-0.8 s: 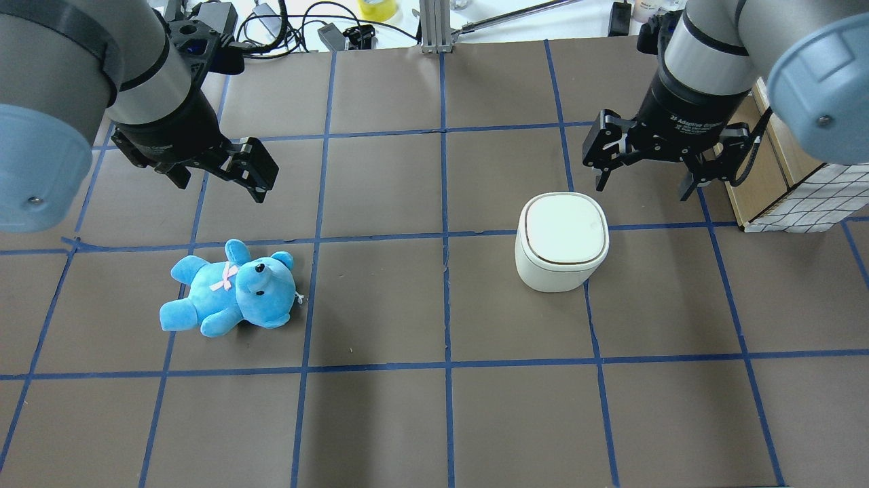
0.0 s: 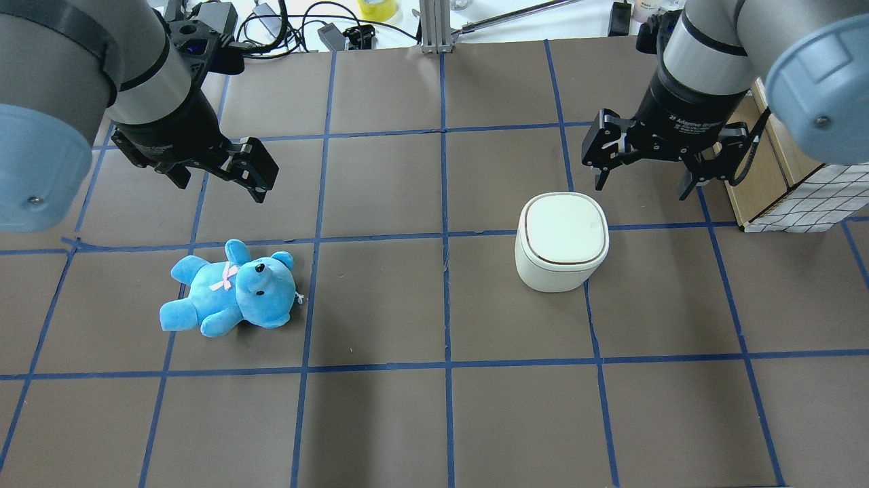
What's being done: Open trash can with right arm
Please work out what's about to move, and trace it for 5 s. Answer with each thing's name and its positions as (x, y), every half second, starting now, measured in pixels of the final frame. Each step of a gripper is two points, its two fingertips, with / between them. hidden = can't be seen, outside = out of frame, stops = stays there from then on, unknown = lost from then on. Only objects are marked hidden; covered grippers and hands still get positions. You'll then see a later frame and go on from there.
robot's right gripper: (602, 186)/(678, 195) (601, 184)/(677, 193) (602, 185)/(678, 194) (601, 187)/(677, 196) (601, 187)/(677, 196) (601, 186)/(677, 196) (602, 186)/(675, 195) (604, 194)/(651, 200) (613, 211)/(613, 211) (600, 225)/(600, 225) (596, 233)/(596, 233)

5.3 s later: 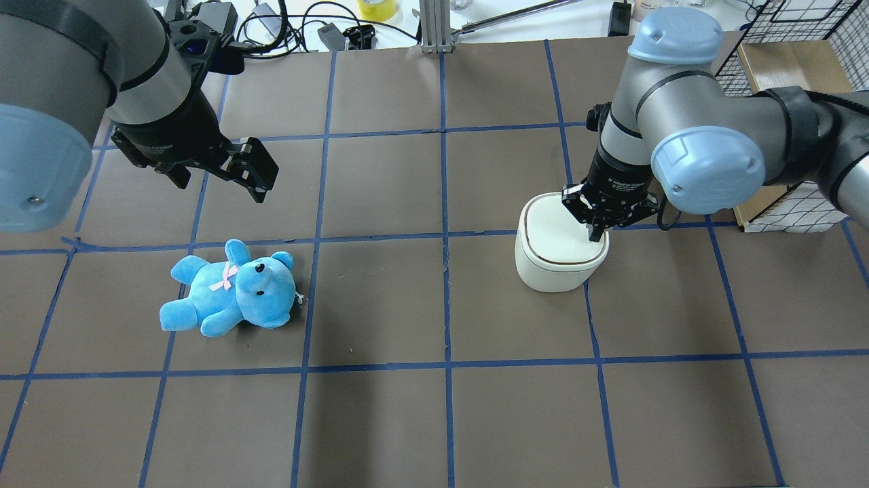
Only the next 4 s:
white trash can lid: (565, 228) (565, 228) (565, 226) (559, 218) (551, 211) stops
robot's right gripper: (596, 237)/(596, 237) (594, 238)/(594, 238) (594, 233)/(594, 233) (595, 192)/(604, 193) (592, 150)/(644, 157) (598, 159)/(672, 169) (604, 172)/(681, 183) stops

